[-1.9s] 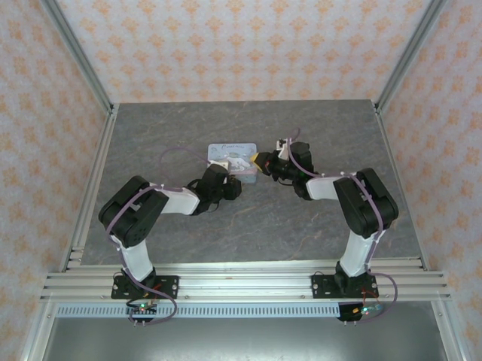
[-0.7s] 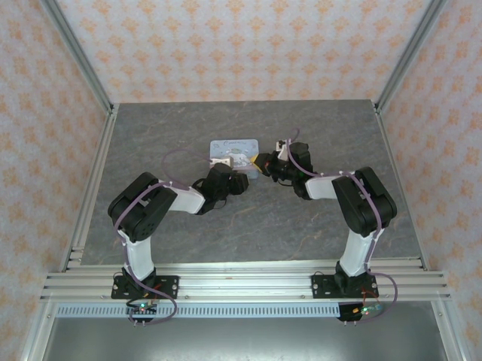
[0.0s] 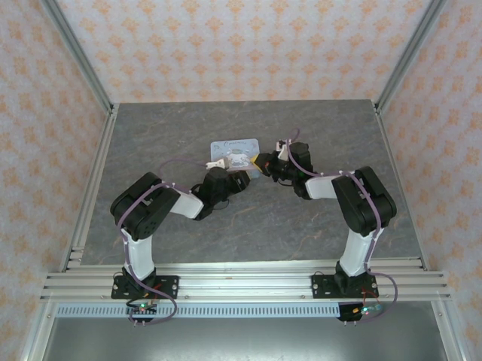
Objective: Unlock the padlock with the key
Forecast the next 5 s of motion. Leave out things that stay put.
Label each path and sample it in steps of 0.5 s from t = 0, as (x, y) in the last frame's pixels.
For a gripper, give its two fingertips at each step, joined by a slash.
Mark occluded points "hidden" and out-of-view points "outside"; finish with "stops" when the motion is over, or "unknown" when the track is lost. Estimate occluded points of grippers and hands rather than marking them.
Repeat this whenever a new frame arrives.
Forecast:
small silver key: (249, 159) (249, 159) (249, 159) (249, 158) (249, 158) (249, 158) (249, 158) (250, 159) (256, 181) stops
robot's right gripper: (252, 160)/(252, 160) (252, 159)/(252, 159) (252, 159)/(252, 159) (251, 159)/(252, 159) (252, 159)/(252, 159) (252, 159)/(252, 159) (251, 159)/(251, 159) (253, 160)/(253, 160) (260, 181)/(260, 181) (263, 185)/(263, 185) (258, 182)/(258, 182)

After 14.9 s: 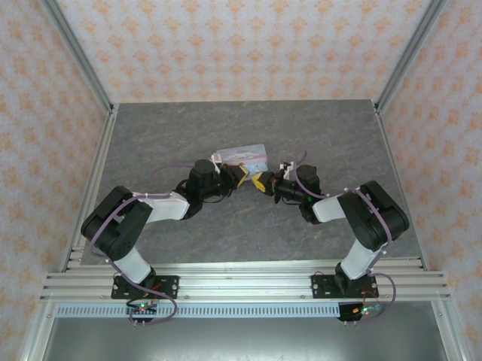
light blue cartoon tin box: (242, 163) (244, 170) (246, 174) (245, 175) (242, 174) (241, 172) (239, 169) (237, 166) (231, 165) (223, 162) (228, 166)
small padlock: (244, 169) (245, 175) (246, 177) (245, 177) (242, 176) (241, 175) (239, 175) (236, 175) (233, 174) (233, 174) (243, 181)
small silver key: (251, 178) (252, 183) (253, 185) (252, 186) (248, 185) (247, 184) (245, 183) (241, 180) (238, 178) (238, 177) (249, 187)
robot's left gripper: (247, 174)/(248, 173) (247, 182)/(248, 181) (248, 182)/(249, 181) (246, 183)/(247, 182) (243, 182)/(243, 181) (242, 181)/(243, 180) (241, 180)/(242, 179) (240, 181)/(240, 180) (236, 179)/(237, 178) (236, 179)/(237, 178) (245, 187)/(246, 186)
robot's right gripper: (253, 179)/(253, 179) (254, 187)/(254, 187) (255, 187)/(255, 187) (253, 189)/(253, 189) (250, 186)/(250, 186) (249, 185)/(249, 185) (247, 184)/(247, 184) (243, 182)/(243, 182) (240, 179)/(240, 179) (239, 171)/(238, 176) (255, 168)/(255, 180)

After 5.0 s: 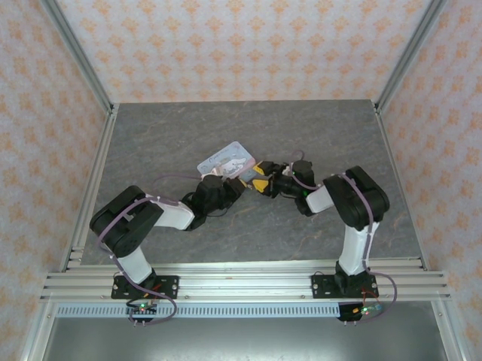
light blue cartoon tin box: (227, 165) (233, 167) (241, 168) (243, 168) stops
small padlock: (242, 181) (245, 181) (250, 182) (251, 181) (251, 181) (251, 180) (251, 179) (252, 183) stops
robot's right gripper: (253, 168)/(253, 180) (263, 178)/(271, 185) (259, 194)/(270, 193) (260, 193)/(270, 190) (256, 192)/(263, 189) (257, 190)/(260, 189) (257, 189)/(263, 188) (262, 190)/(270, 187) (257, 194)/(265, 190) (255, 195)/(262, 191) (255, 193)/(257, 192)

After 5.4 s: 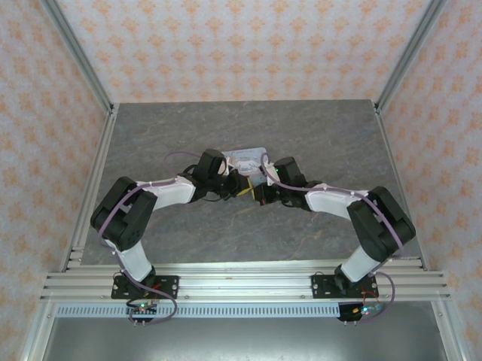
robot's left gripper: (250, 188)/(251, 187) (250, 188)/(251, 187) (246, 194)/(251, 192) (234, 198)/(249, 191) (218, 181)/(235, 171) (218, 171)/(235, 161) (218, 172)/(234, 161) (218, 172)/(234, 161) (217, 172)/(234, 161) (203, 169)/(224, 161) (208, 176)/(231, 173)
robot's right gripper: (253, 193)/(253, 193) (251, 191)/(259, 191) (256, 183)/(265, 185) (252, 188)/(261, 191) (244, 173)/(254, 175) (249, 185)/(258, 185) (248, 188)/(257, 187) (245, 187)/(253, 187) (248, 190)/(249, 189) (251, 191)/(251, 191) (253, 192)/(253, 192)

